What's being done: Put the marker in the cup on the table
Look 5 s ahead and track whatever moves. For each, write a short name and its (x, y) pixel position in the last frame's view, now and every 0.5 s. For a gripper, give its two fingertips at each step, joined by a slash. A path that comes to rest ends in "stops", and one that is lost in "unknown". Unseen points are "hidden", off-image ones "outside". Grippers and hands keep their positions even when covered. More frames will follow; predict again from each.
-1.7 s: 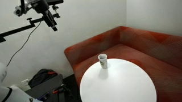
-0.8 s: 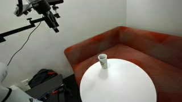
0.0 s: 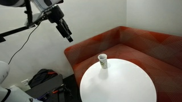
gripper: (72, 41)/(71, 35) (82, 49)/(76, 42) (82, 49)/(76, 42) (84, 47)/(75, 41) (86, 48)/(73, 44) (87, 50)/(73, 48) (89, 48)/(75, 46) (97, 47)/(84, 47) (102, 44)/(90, 47) (103, 44)/(91, 47) (101, 46)/(90, 49)

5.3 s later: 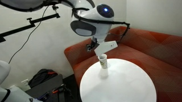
gripper: (100, 47)/(90, 51) (103, 47)/(95, 52) (106, 48)/(98, 53) (103, 52)/(100, 54) (103, 54)/(100, 56) (102, 55)/(100, 57) (103, 55)/(100, 57) (103, 56)/(101, 58) stops

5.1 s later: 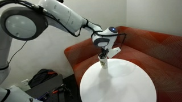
grey marker with blue cap: (103, 61) (103, 61) (103, 61) (103, 60) (102, 56) (100, 53) (98, 50) (99, 53) (103, 61) (107, 68) (110, 76)
gripper: (104, 56)/(101, 58) (103, 57)/(101, 58) (103, 57)/(101, 58) (103, 57)/(101, 57) (103, 52)/(101, 53) (100, 48)/(98, 49) (96, 45)/(94, 46) (98, 45)/(96, 46) (103, 52)/(101, 53) (108, 62)/(105, 62) (113, 68)/(110, 68)

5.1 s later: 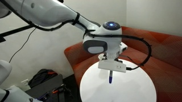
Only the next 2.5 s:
grey marker with blue cap: (111, 76) (113, 81) (112, 84) stops
gripper: (114, 69)/(111, 68) (117, 74)/(115, 73) (116, 78)/(114, 77) (118, 79)/(114, 77) (122, 77)/(113, 73) (122, 71)/(111, 66)

